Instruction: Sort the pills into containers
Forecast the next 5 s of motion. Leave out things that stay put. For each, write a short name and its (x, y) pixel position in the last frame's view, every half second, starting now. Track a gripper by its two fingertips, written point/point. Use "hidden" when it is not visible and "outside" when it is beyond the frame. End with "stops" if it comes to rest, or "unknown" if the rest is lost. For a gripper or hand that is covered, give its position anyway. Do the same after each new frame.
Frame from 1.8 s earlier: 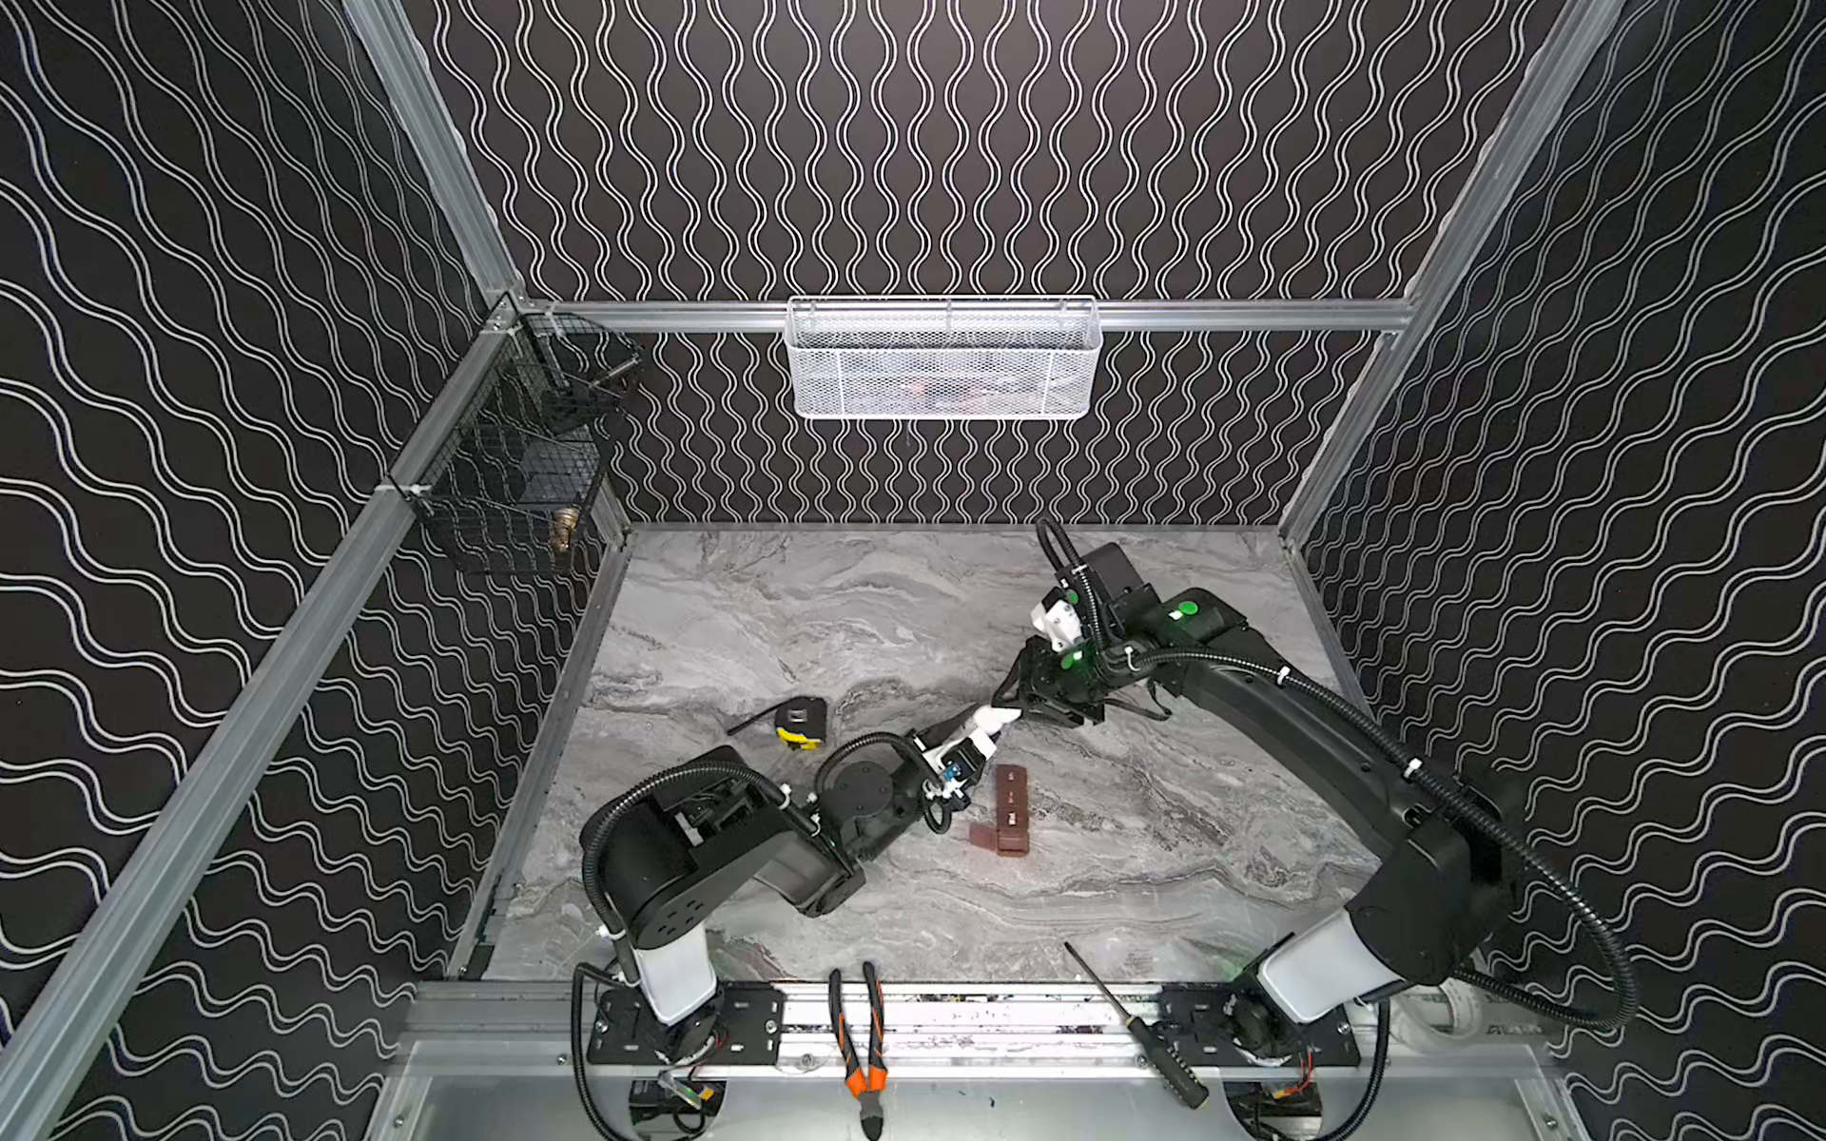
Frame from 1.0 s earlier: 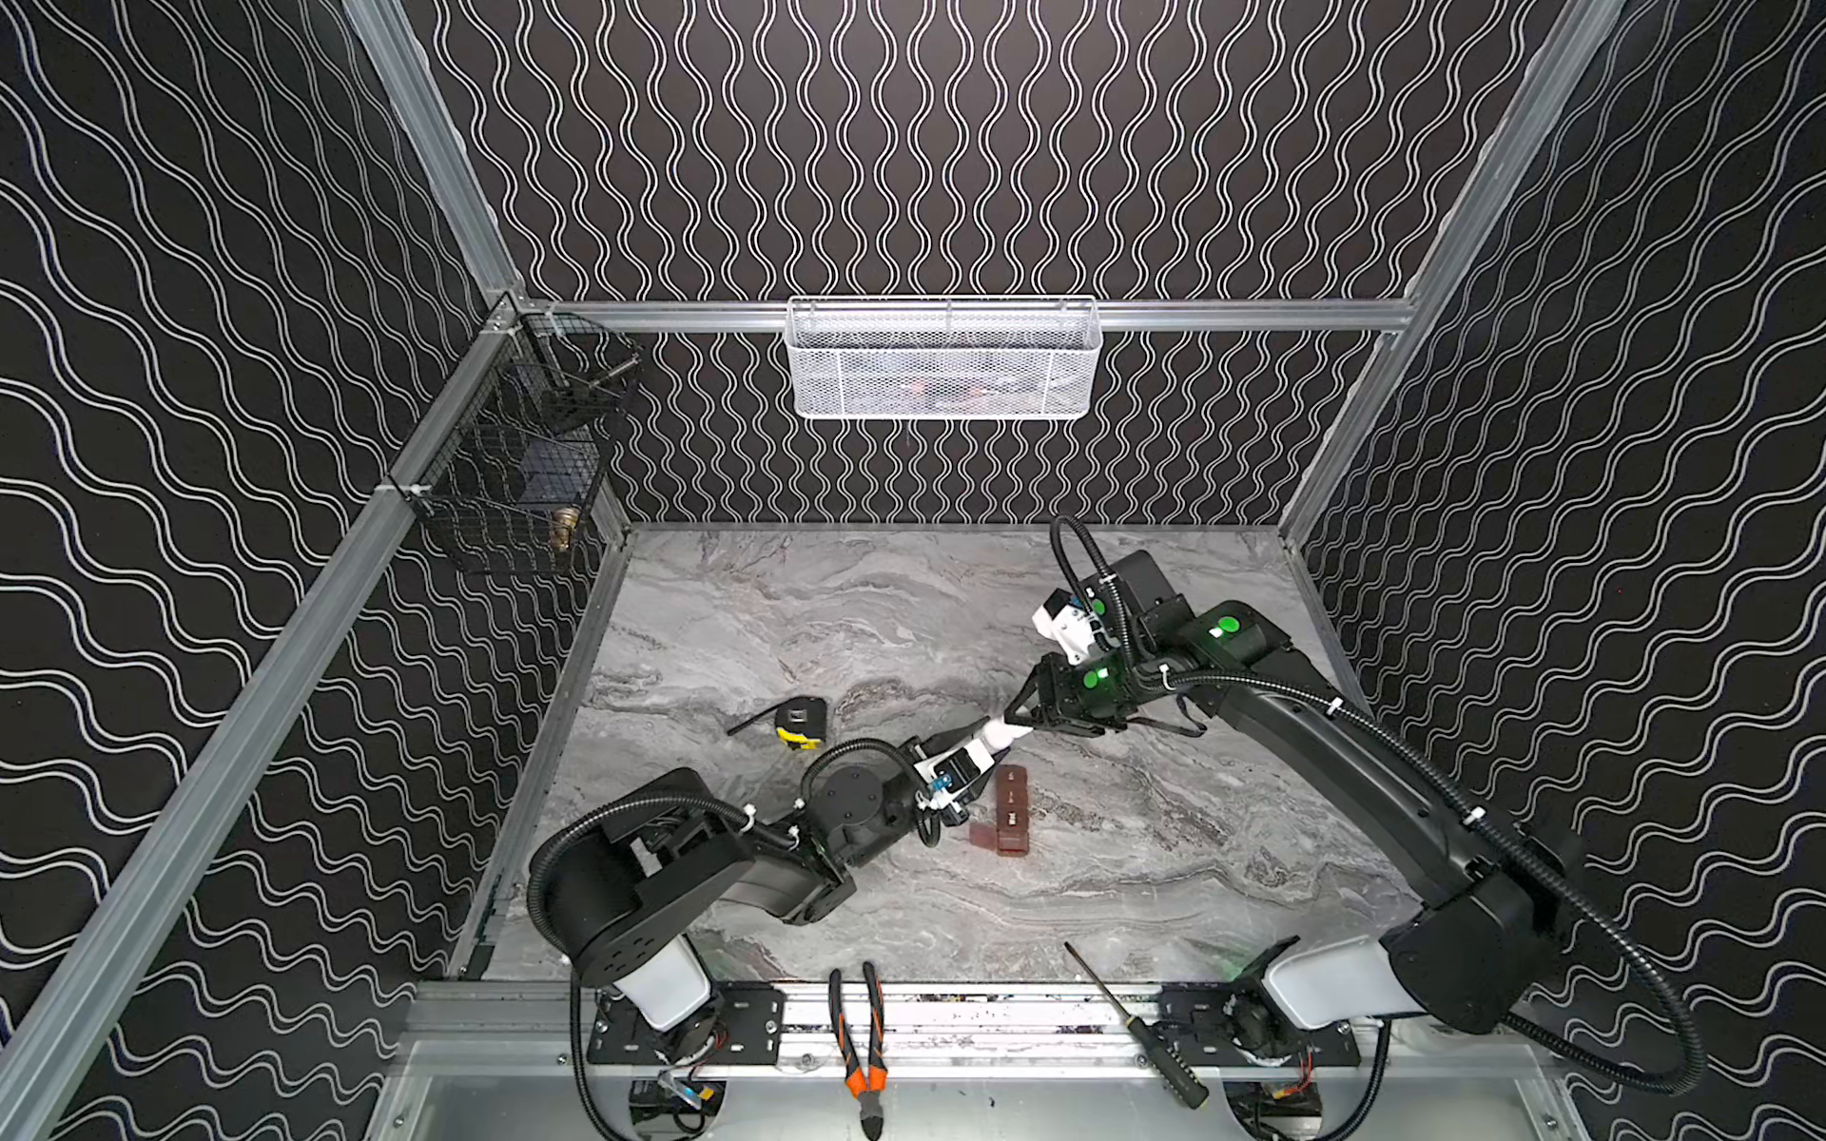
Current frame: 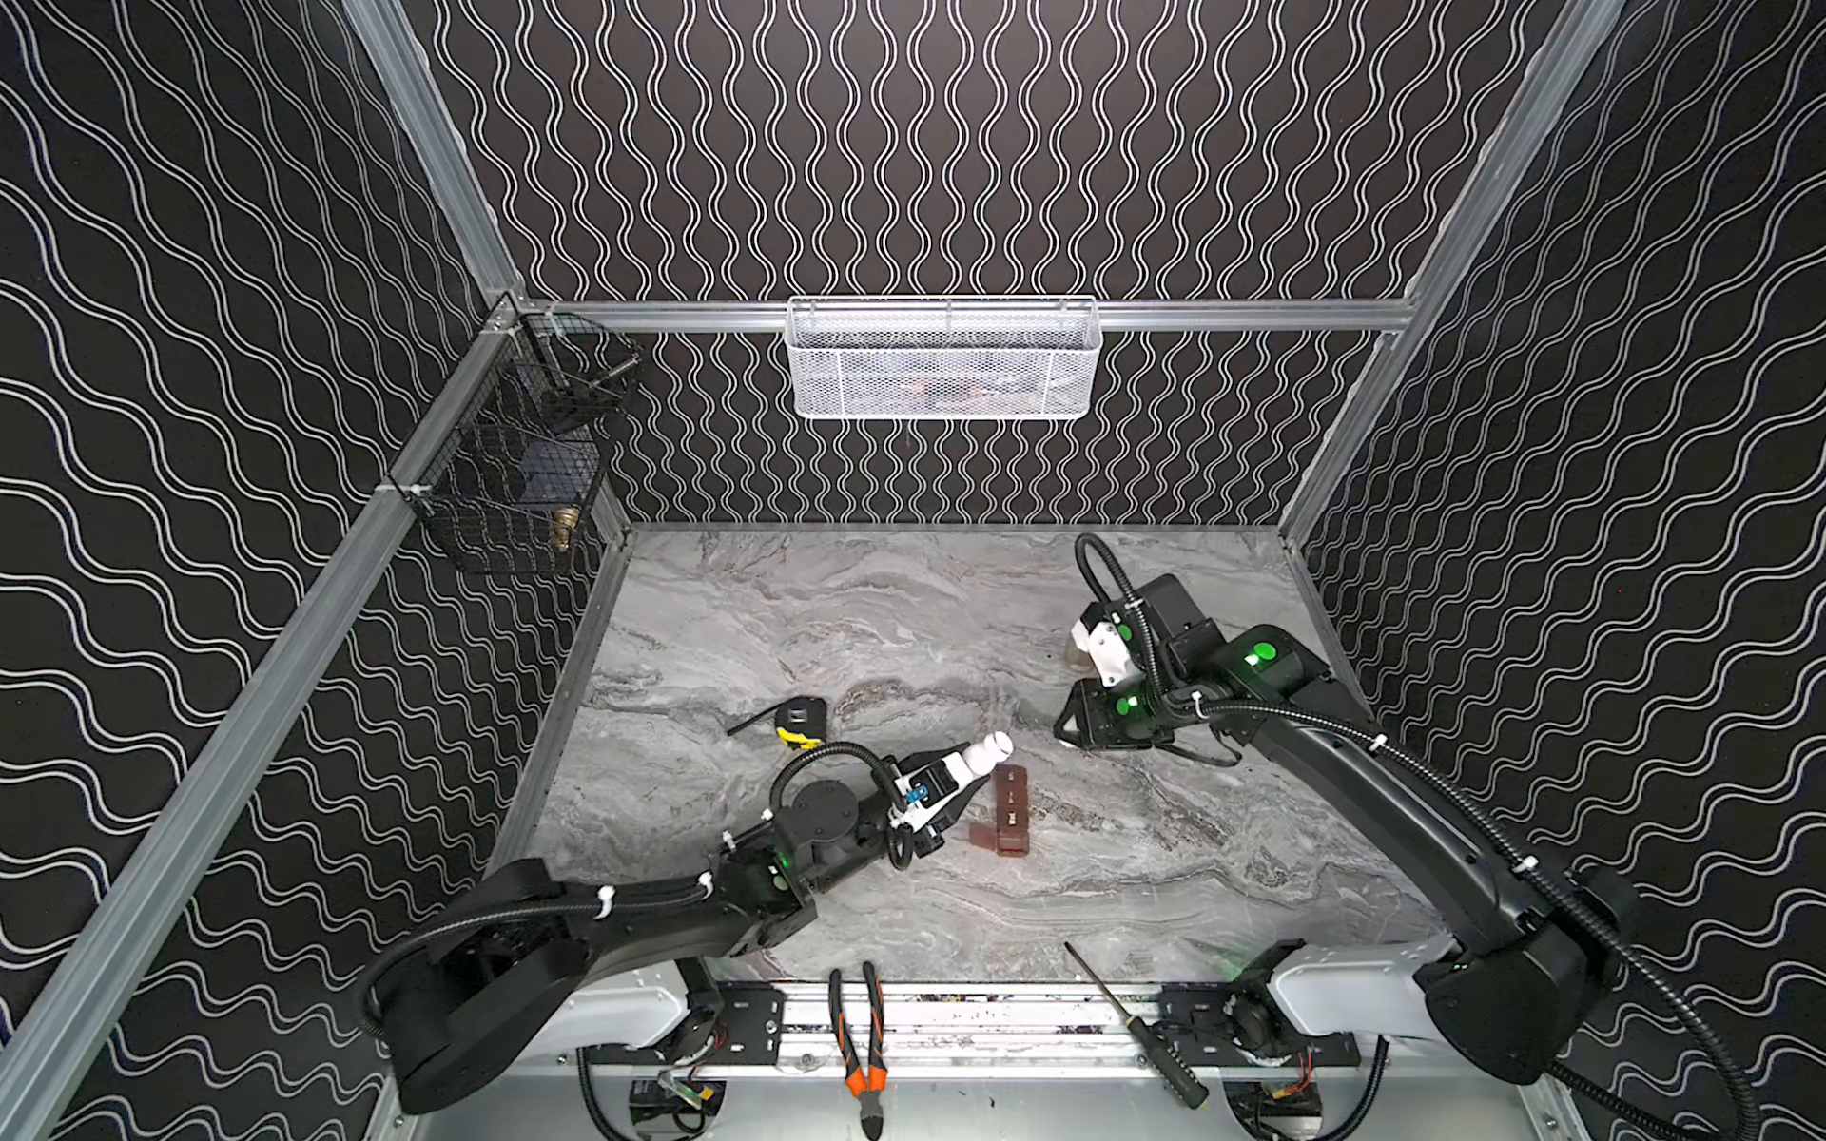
white pill bottle: (984, 753) (970, 776) (968, 782) (967, 788) (973, 788) (988, 795) (1003, 822) (1011, 836) (1007, 833) hidden hidden
white bottle cap: (1070, 730) hidden hidden hidden hidden (1118, 819) stops
left gripper: (973, 739)/(993, 770) (959, 762)/(979, 793) (957, 770)/(977, 799) (956, 777)/(976, 805) (963, 775)/(982, 805) (982, 780)/(992, 811) (1005, 804)/(998, 835) (1017, 819)/(1000, 849) stops
right gripper: (1056, 727)/(1076, 745) (1096, 799)/(1127, 804) (1100, 807)/(1130, 812) (1103, 813)/(1133, 819) (1098, 795)/(1134, 806) (1097, 766)/(1136, 783) stops

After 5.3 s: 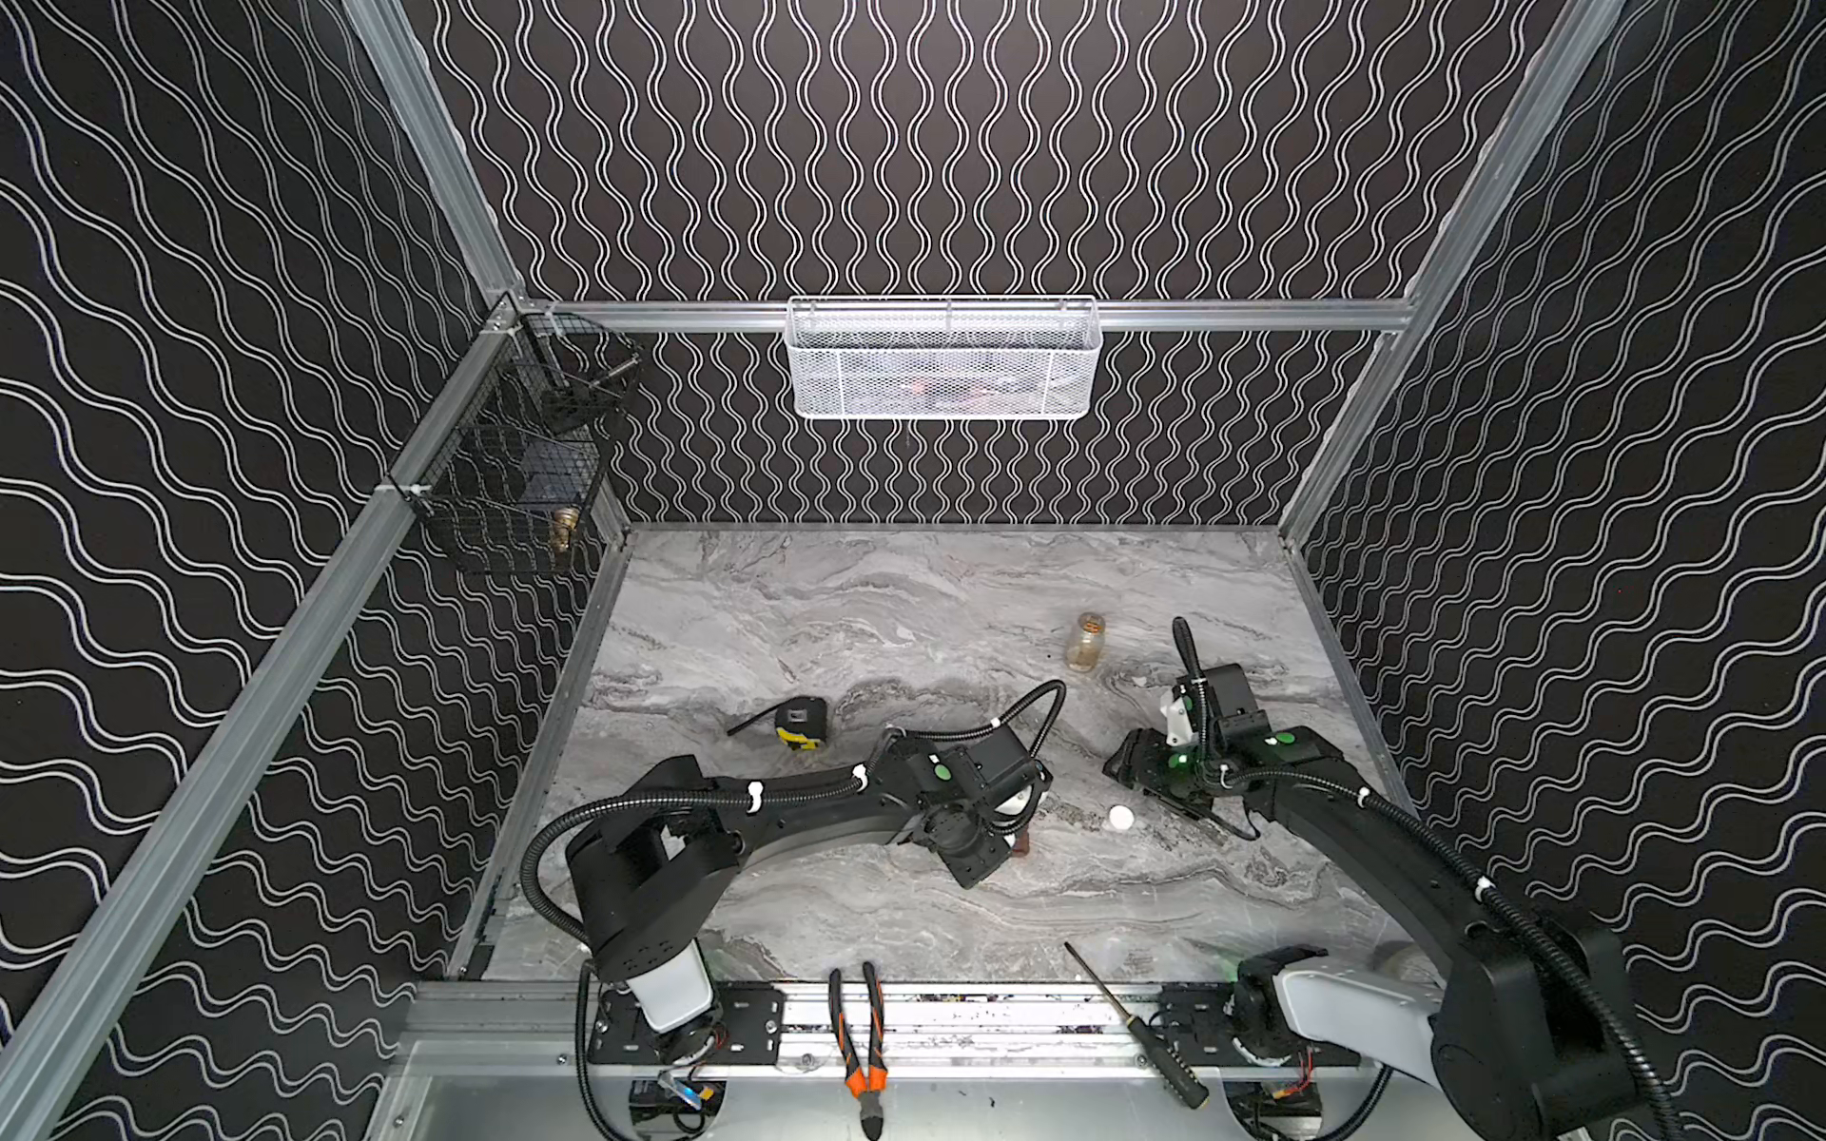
white pill bottle: hidden hidden hidden hidden hidden hidden hidden (1012, 830) (1010, 830) (1012, 797) (1015, 764)
left gripper: (1021, 813)/(999, 839) (1024, 813)/(999, 836) (1024, 813)/(999, 836) (1027, 813)/(1001, 836) (1027, 813)/(1001, 836) (1027, 814)/(1001, 836) (1027, 816)/(1001, 839) (1023, 816)/(1001, 842) (1019, 816)/(999, 844) (1011, 784)/(1011, 812) (1004, 752)/(1022, 780)

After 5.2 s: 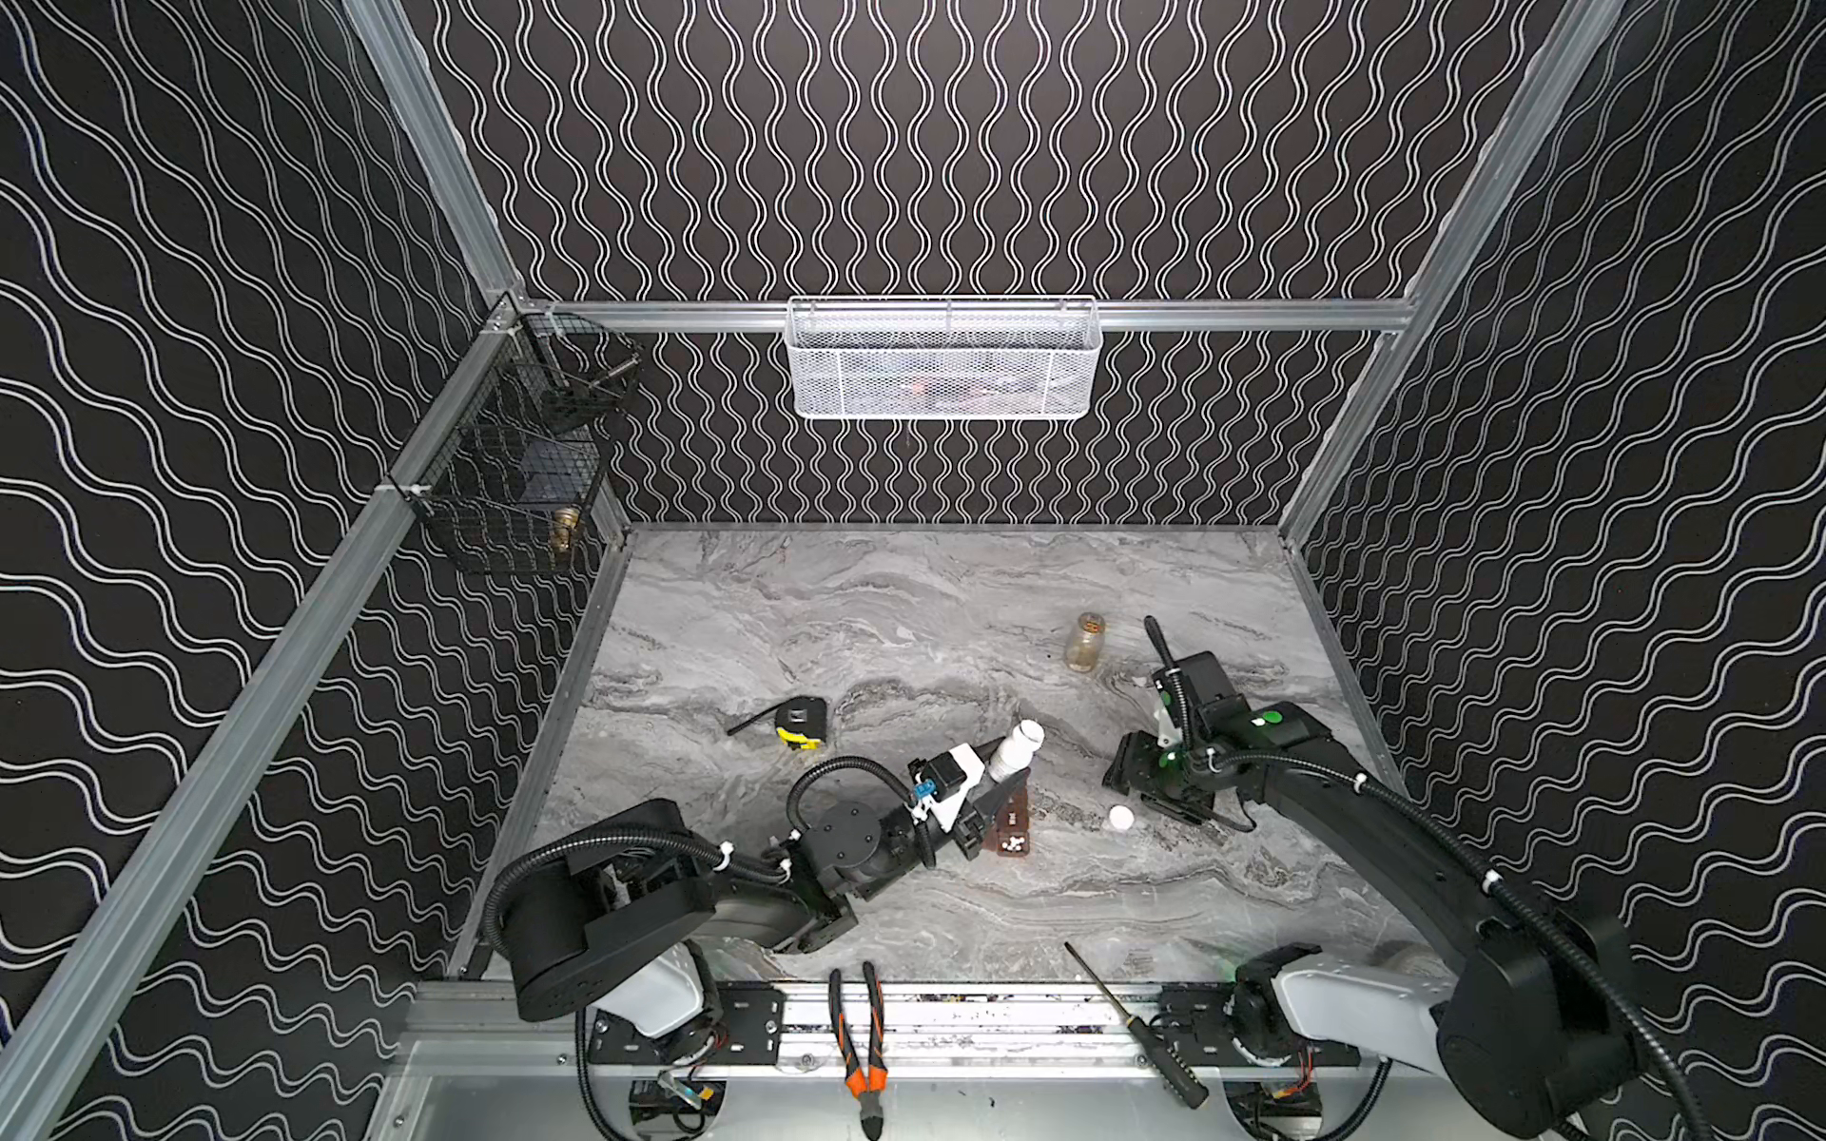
white pill bottle: (1016, 750) (993, 759) (981, 764) (983, 765) (985, 766) stops
white bottle cap: (1118, 819) (1118, 819) (1118, 819) (1118, 819) (1118, 819) (1113, 812) (1087, 777) (1060, 741) (1035, 740) (1032, 747) (1027, 757)
left gripper: (1001, 739)/(1027, 767) (979, 745)/(1004, 776) (967, 753)/(993, 784) (969, 753)/(994, 785) (971, 753)/(997, 786) stops
right gripper: (1101, 779)/(1144, 799) (1099, 804)/(1138, 816) (1096, 813)/(1138, 824) (1095, 813)/(1137, 824) (1098, 813)/(1135, 823) (1096, 806)/(1127, 815) (1072, 768)/(1098, 781) (1048, 731)/(1070, 747) (1024, 731)/(1046, 746) (1020, 738)/(1043, 752) (1015, 748)/(1038, 760)

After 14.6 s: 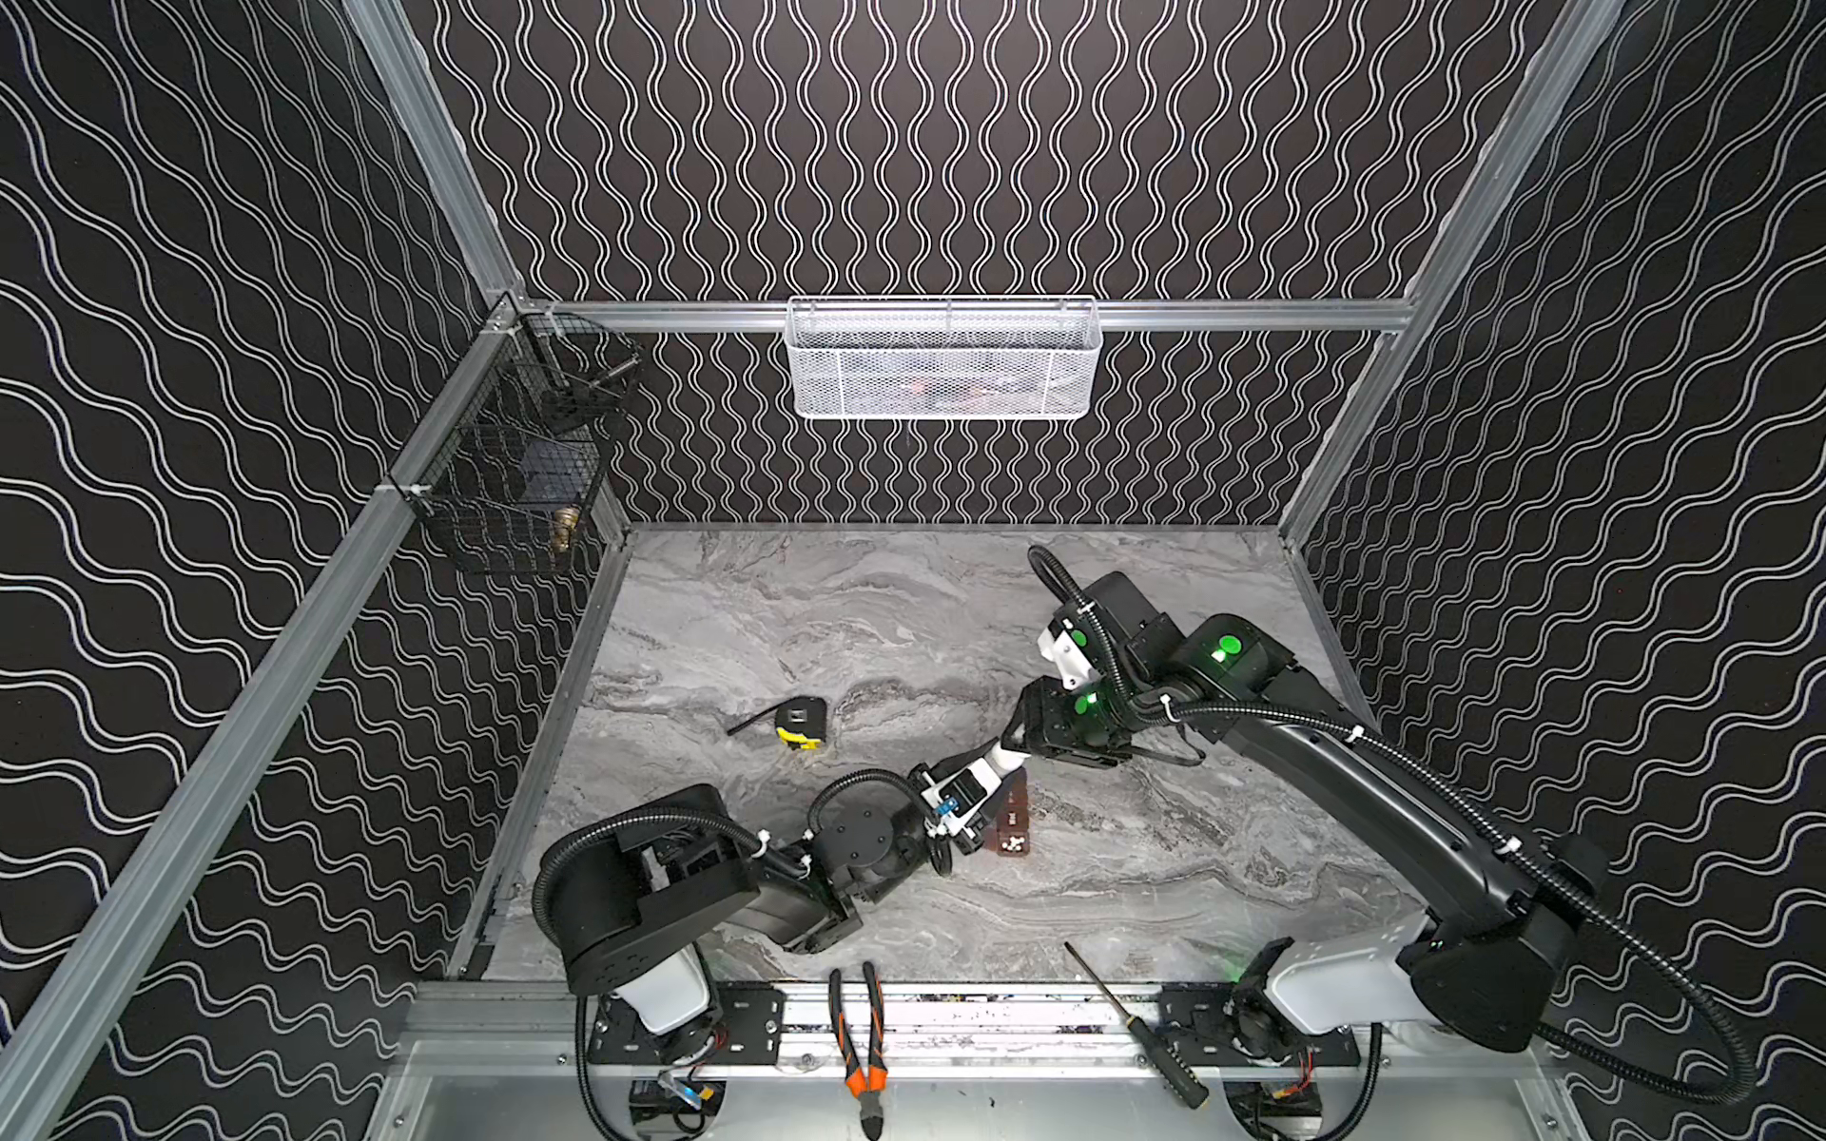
white pill bottle: (1001, 759) (1004, 762) (1001, 764) (999, 764) (996, 736) (993, 707) (975, 698) (958, 688) (943, 683) stops
white bottle cap: (1016, 745) (1019, 747) (1016, 750) (1016, 750) (1009, 719) (1001, 687) (981, 680) (960, 672) (943, 669) stops
left gripper: (987, 747)/(1013, 776) (990, 747)/(1016, 776) (986, 749)/(1014, 779) (984, 747)/(1016, 782) (960, 742)/(1006, 797) (936, 736)/(996, 813) (895, 759)/(960, 810) (855, 782)/(923, 806) (829, 797)/(900, 806) stops
right gripper: (1001, 742)/(1030, 753) (996, 745)/(1033, 756) (996, 750)/(1030, 759) (999, 750)/(1030, 762) (993, 722)/(1023, 732) (987, 693)/(1016, 702) (965, 685)/(995, 691) (943, 678)/(974, 680) (926, 675)/(957, 675) stops

